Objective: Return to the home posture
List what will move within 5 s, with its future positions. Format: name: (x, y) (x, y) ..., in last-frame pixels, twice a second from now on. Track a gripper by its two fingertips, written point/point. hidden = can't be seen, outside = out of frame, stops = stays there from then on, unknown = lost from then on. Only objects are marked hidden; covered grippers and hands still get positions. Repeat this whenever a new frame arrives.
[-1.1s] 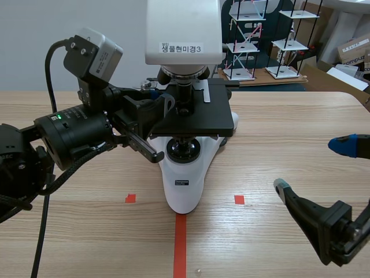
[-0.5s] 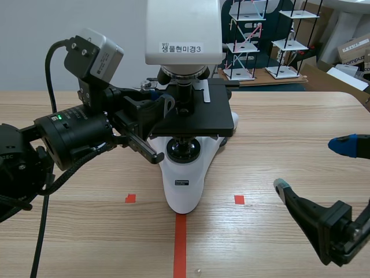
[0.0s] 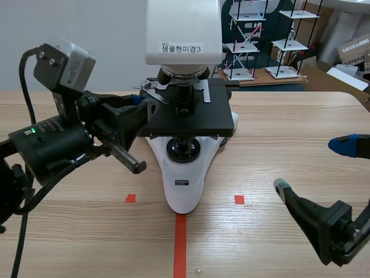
robot's left gripper: (152, 105)/(152, 105) (89, 131)/(109, 146) (40, 178)/(84, 224) (31, 170)/(77, 214) (34, 164)/(79, 207) (55, 160)/(98, 198) (55, 159)/(98, 197) (56, 138)/(101, 173) stops

